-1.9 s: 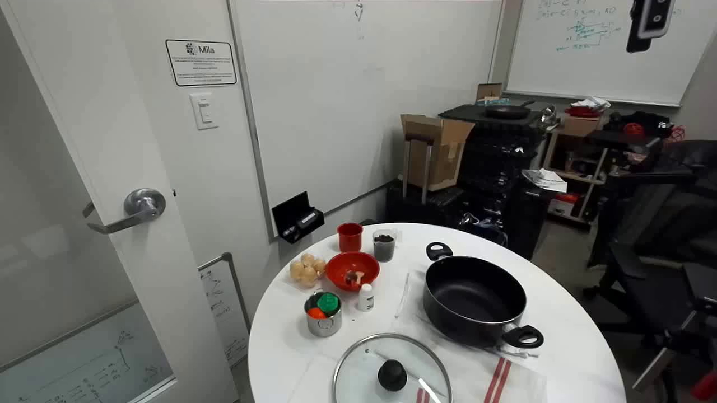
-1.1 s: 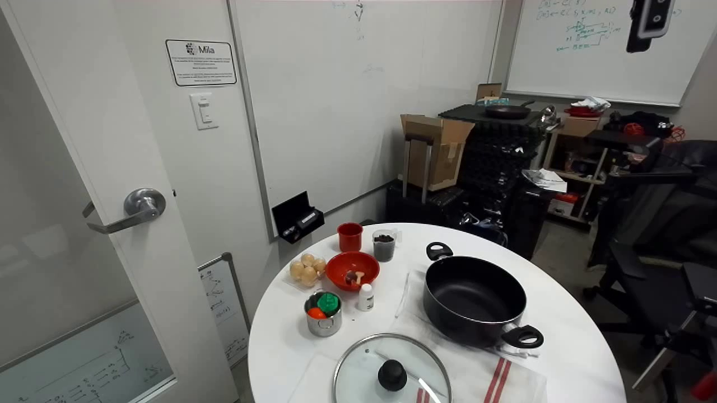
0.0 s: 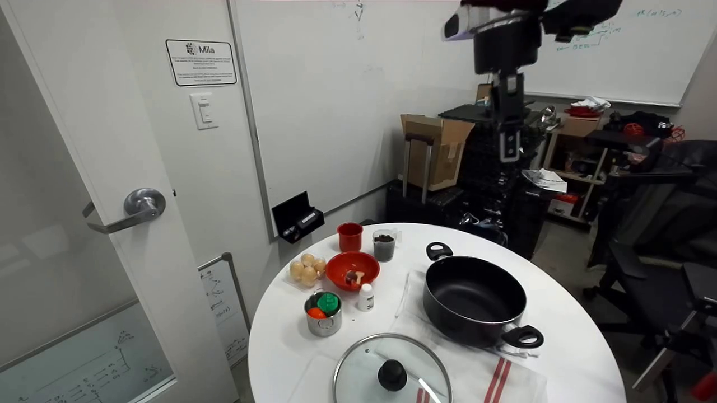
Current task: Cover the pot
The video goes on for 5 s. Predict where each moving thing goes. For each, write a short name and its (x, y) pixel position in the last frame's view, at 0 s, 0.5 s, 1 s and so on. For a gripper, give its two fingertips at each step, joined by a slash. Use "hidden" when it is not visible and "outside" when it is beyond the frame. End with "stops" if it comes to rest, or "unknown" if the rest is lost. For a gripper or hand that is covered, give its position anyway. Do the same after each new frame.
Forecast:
glass lid with black knob: (392, 383) (392, 383) (392, 383) (392, 383) (392, 383) (392, 383) (392, 383) (391, 378) (390, 373) (382, 360) (368, 343)
gripper: (502, 149)/(508, 162) (439, 194)/(442, 219) (412, 244)/(421, 276) (402, 289)/(416, 321) (388, 323)/(406, 357) (377, 344)/(397, 378) (379, 343)/(399, 375) (384, 346)/(399, 371) (387, 347)/(397, 364) (382, 335)/(392, 351) (368, 315)/(377, 331)

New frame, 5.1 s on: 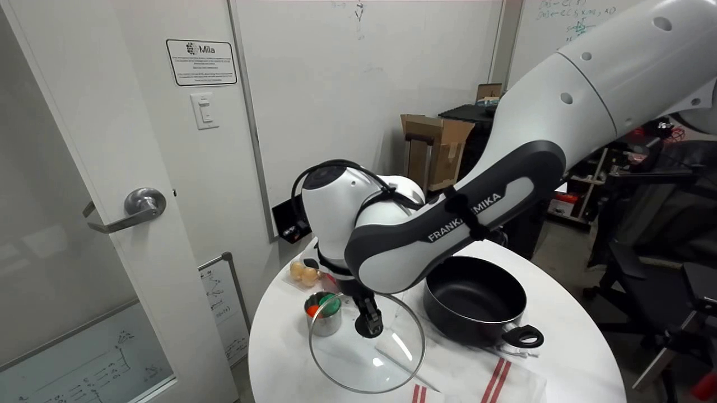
glass lid with black knob: (366, 340) (367, 313) (380, 306) (393, 301) (411, 296) (437, 292) (458, 285) (470, 283) (476, 284) stops
gripper: (367, 311)/(376, 328) (369, 286)/(375, 302) (381, 270)/(380, 285) (397, 269)/(390, 280) (420, 277)/(409, 285) (448, 271)/(435, 277) (469, 264)/(455, 270) (481, 264)/(466, 269) (487, 266)/(472, 269) stops

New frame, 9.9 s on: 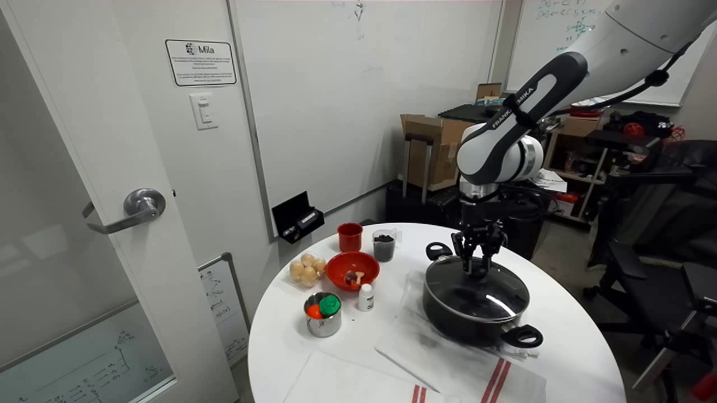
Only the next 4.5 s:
gripper: (486, 271)/(470, 273) (485, 270)/(470, 272) (485, 270)/(469, 272) (484, 269)/(469, 272) (483, 269)/(468, 271) (481, 267)/(465, 269) (482, 261)/(459, 264) (482, 252)/(453, 255) (479, 249)/(449, 252) (477, 240)/(447, 244)

